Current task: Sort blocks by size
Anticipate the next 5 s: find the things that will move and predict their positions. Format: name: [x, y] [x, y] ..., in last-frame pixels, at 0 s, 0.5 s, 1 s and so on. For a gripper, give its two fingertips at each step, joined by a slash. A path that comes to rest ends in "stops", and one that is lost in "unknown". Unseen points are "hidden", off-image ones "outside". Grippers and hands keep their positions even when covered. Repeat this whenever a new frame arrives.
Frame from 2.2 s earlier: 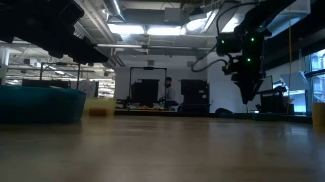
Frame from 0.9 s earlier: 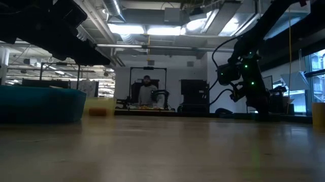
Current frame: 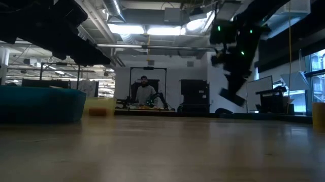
green rectangular block: [232, 97] [181, 48] [165, 40] [149, 31] [143, 39] [142, 35] [141, 32] [141, 32] [139, 33] [110, 33] [35, 19]
robot's left gripper: [109, 62]/[102, 56] [111, 59]/[105, 51] [130, 52]/[124, 42] [141, 37]/[138, 25] [143, 33]/[140, 21] [142, 32]/[139, 20] [145, 24]/[141, 11] [152, 27]/[150, 17] [152, 21]/[151, 17] [134, 24]/[132, 21] [23, 13]/[16, 8]
robot's right gripper: [228, 100]/[229, 99] [175, 49]/[175, 51] [144, 32]/[145, 36] [141, 31]/[142, 35] [136, 38]/[138, 41] [136, 34]/[137, 37] [135, 30]/[137, 34] [135, 29]/[137, 33] [135, 28]/[136, 32] [142, 8]/[142, 27] [148, 20]/[147, 41]

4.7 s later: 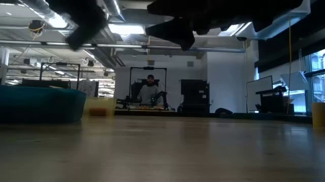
green rectangular block: [83, 32] [4, 10] hidden hidden hidden hidden hidden hidden hidden hidden hidden
robot's left gripper: [105, 23]/[102, 21] outside outside outside outside outside [50, 21]/[29, 9] [101, 34]/[90, 28] [110, 44]/[103, 40] stops
robot's right gripper: [146, 13]/[145, 34] [148, 22]/[147, 41] [148, 23]/[148, 42] [149, 26]/[148, 45] [149, 27]/[149, 46] [149, 27]/[149, 46] [155, 39]/[158, 54] [185, 53]/[194, 60] [216, 85]/[227, 84] [230, 102]/[242, 100] [229, 114]/[242, 112]

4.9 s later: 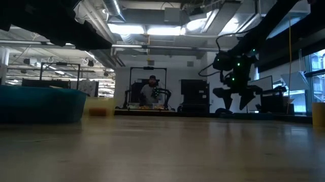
long dark green block: [243, 116] [243, 116] [245, 117] [245, 117] [245, 117] [245, 117] [239, 116] [229, 115] [211, 108] [163, 81] [95, 49]
robot's left gripper: [110, 45]/[103, 41] [110, 45]/[103, 42] [110, 45]/[103, 42] [110, 45]/[103, 41] [110, 45]/[103, 41] [110, 46]/[102, 41] [110, 46]/[103, 41] [110, 46]/[103, 41] [110, 45]/[103, 39] [101, 41]/[86, 28] [58, 18]/outside
robot's right gripper: [228, 111]/[241, 110] [224, 117]/[236, 117] [237, 108]/[248, 106] [237, 107]/[253, 107] [239, 112]/[255, 113] [237, 120]/[254, 120] [240, 121]/[247, 120] [236, 120]/[241, 119] [211, 113]/[214, 114] [168, 86]/[170, 91] [85, 47]/[94, 57]

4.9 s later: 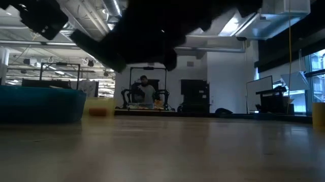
long dark green block: [98, 51] [84, 41] [71, 31] hidden hidden hidden hidden hidden hidden hidden hidden
robot's left gripper: [61, 18]/outside [67, 33]/[38, 5] [63, 24]/[51, 13] outside outside outside outside [19, 26]/outside [81, 42]/[51, 28] [107, 43]/[88, 32] [119, 42]/[108, 35]
robot's right gripper: [98, 54]/[106, 64] [63, 36]/[75, 47] [59, 28]/[71, 40] outside/[54, 18] outside/[65, 32] outside/[71, 42] outside/[72, 43] [48, 13]/[78, 50] [141, 74]/[151, 79] [180, 90]/[186, 88] [215, 94]/[226, 92]

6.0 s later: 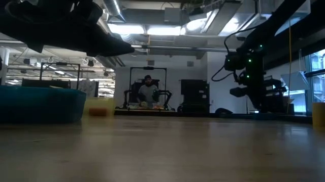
blue rectangular block: [262, 116] [262, 116] [262, 116] [263, 117] [260, 117] [246, 118] [244, 119] [244, 119] [245, 119] [234, 117] [202, 91]
robot's right gripper: [256, 108]/[256, 108] [260, 114]/[260, 114] [252, 115]/[252, 115] [265, 112]/[266, 112] [262, 114]/[262, 113] [247, 116]/[247, 116] [242, 102]/[242, 102] [240, 107]/[249, 106] [237, 121]/[251, 121] [244, 124]/[247, 124] [200, 103]/[201, 104]

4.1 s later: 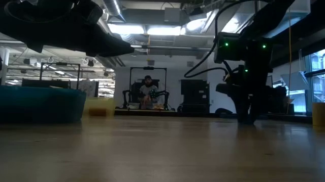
blue rectangular block: [245, 119] [232, 117] [193, 82] [152, 55] [134, 44] [131, 42] [92, 32] hidden hidden hidden hidden
robot's left gripper: [134, 50]/[130, 47] [134, 49]/[130, 46] [137, 52]/[134, 46] [137, 40]/[129, 27] [135, 44]/[129, 31] [131, 37]/[130, 35] [113, 30]/[110, 27] outside outside outside outside
robot's right gripper: [240, 123]/[251, 123] [238, 123]/[240, 123] [191, 91]/[192, 93] [151, 62]/[152, 65] [128, 49]/[130, 53] [127, 48]/[129, 52] [125, 40]/[130, 59] [127, 49]/[134, 67] [127, 49]/[134, 67] [127, 50]/[134, 68] [128, 52]/[136, 70]

